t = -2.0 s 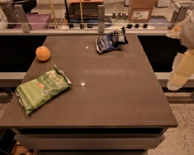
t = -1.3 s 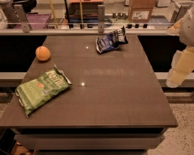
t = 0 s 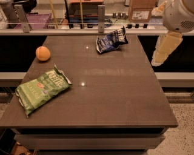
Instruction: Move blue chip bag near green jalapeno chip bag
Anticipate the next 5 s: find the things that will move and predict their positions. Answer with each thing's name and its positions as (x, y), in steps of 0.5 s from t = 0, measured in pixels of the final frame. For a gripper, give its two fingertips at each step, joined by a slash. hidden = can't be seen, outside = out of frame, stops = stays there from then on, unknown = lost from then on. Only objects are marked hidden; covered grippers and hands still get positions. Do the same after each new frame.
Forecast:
robot gripper: (155, 64)/(152, 13) (142, 57)/(143, 12) (137, 52)/(139, 10) (137, 48)/(138, 8) (132, 44)/(133, 8) (129, 44)/(128, 11) (124, 45)/(122, 15) (121, 46)/(120, 19) (120, 48)/(119, 22) (120, 49)/(119, 24) (120, 50)/(119, 26)

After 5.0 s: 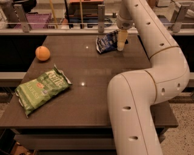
blue chip bag: (112, 41) (112, 41) (112, 41) (110, 41) (109, 40) (109, 40) (109, 40) (110, 37) (111, 32) (113, 27) (114, 28)
robot gripper: (120, 50)/(119, 26) (119, 51)/(118, 27) (118, 49)/(118, 30) (117, 46)/(117, 36) (116, 43)/(116, 39) (115, 42)/(115, 39) (115, 41)/(115, 38) (117, 38)/(116, 34) (119, 33)/(118, 29) (121, 28)/(120, 24) (122, 29)/(121, 25)

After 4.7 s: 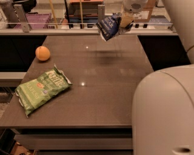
blue chip bag: (114, 26) (114, 29) (115, 30) (116, 29) (115, 32) (112, 36) (109, 40) (108, 51) (105, 61) (102, 69) (95, 76)
robot gripper: (122, 27)/(121, 22) (122, 30)/(121, 26) (124, 31)/(122, 26) (126, 30)/(125, 25) (125, 33)/(124, 27) (123, 37)/(121, 31) (120, 41)/(119, 34) (120, 51)/(118, 44) (118, 61)/(115, 53) (115, 67)/(112, 59) (108, 73)/(105, 64)

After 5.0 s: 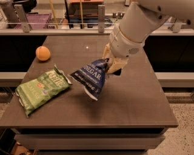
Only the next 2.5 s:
blue chip bag: (95, 76) (86, 84) (80, 89) (77, 91) (76, 92) (77, 93)
robot gripper: (108, 73)/(105, 64) (99, 81)/(96, 72) (93, 86)/(91, 77) (89, 91)/(87, 81) (88, 92)/(85, 83) (88, 96)/(85, 81)

